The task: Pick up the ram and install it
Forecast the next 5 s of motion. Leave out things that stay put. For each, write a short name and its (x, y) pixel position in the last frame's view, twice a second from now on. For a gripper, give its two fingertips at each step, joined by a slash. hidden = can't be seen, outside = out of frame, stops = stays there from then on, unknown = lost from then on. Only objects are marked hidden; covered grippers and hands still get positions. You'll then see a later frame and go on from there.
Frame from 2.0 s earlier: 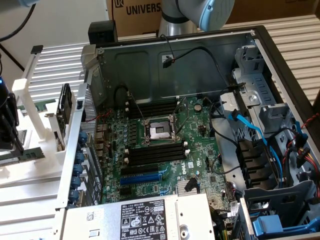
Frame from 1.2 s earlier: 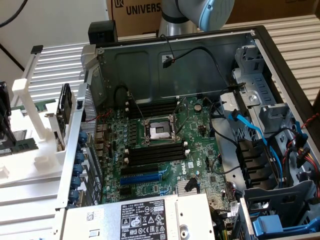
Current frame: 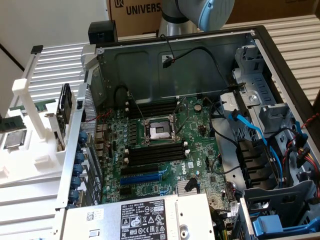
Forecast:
green RAM stick: (4, 125) (3, 115) (3, 109) (3, 109) (3, 106) (4, 100) (6, 91) (8, 88) (18, 84) (32, 80) (46, 75)
black robot gripper: outside outside outside outside outside (0, 97)/(1, 95) (2, 89)/(3, 86) (8, 85)/(10, 82) (20, 81)/(21, 78) (35, 76)/(36, 73) (50, 72)/(51, 69)

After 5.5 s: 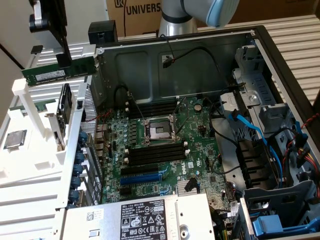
green RAM stick: (59, 71) (78, 67) (91, 64) (103, 62) (112, 61) (118, 60) (124, 59) (130, 58) (134, 58) (137, 58) (140, 58)
black robot gripper: (65, 67)/(66, 64) (84, 62)/(84, 59) (98, 60)/(98, 57) (110, 58)/(110, 55) (120, 57)/(120, 54) (126, 56)/(126, 53) (132, 56)/(132, 53) (138, 55)/(138, 52) (142, 55)/(142, 52) (145, 55)/(145, 52) (148, 55)/(148, 52)

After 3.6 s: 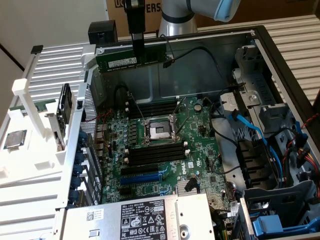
green RAM stick: (131, 58) (134, 58) (137, 58) (140, 58) (143, 58) (146, 59) (148, 59) (150, 60) (151, 61) (152, 63) (153, 67)
black robot gripper: (139, 55)/(139, 52) (142, 55)/(142, 52) (145, 55)/(145, 52) (148, 55)/(148, 52) (151, 55)/(151, 52) (154, 56)/(154, 53) (156, 56)/(156, 53) (157, 57)/(157, 54) (158, 58)/(158, 55) (160, 60)/(160, 57) (161, 64)/(161, 61)

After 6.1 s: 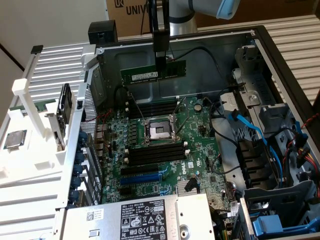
green RAM stick: (154, 73) (154, 73) (153, 73) (153, 73) (153, 73) (153, 76) (153, 79) (153, 83) (153, 89) (154, 97) (155, 105)
black robot gripper: (161, 70)/(161, 67) (161, 70)/(161, 67) (161, 70)/(161, 67) (161, 70)/(161, 67) (161, 70)/(161, 67) (161, 73)/(161, 70) (161, 77)/(161, 74) (161, 81)/(161, 78) (161, 87)/(161, 84) (162, 95)/(162, 92) (162, 103)/(162, 100)

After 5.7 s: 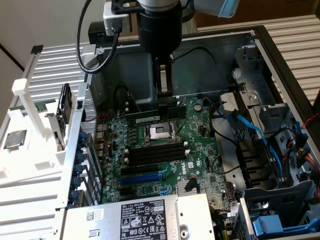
green RAM stick: (156, 116) (156, 120) (157, 124) (157, 128) (158, 131) (158, 133) (158, 134) (158, 136) stops
black robot gripper: (163, 115)/(163, 112) (164, 119)/(164, 116) (164, 123)/(164, 120) (164, 127)/(164, 124) (165, 130)/(165, 127) (165, 132)/(165, 129) (165, 133)/(165, 130) (165, 134)/(165, 131) (165, 135)/(165, 132) stops

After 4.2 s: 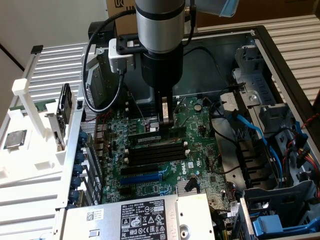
green RAM stick: (157, 136) (157, 137) (157, 138) (157, 140) (157, 141) (157, 142) (157, 143) (157, 144) stops
black robot gripper: (165, 135)/(165, 132) (165, 136)/(165, 133) (165, 137)/(165, 134) (165, 139)/(165, 136) (165, 140)/(165, 137) (165, 141)/(165, 138) (165, 142)/(165, 139) (165, 143)/(165, 140) stops

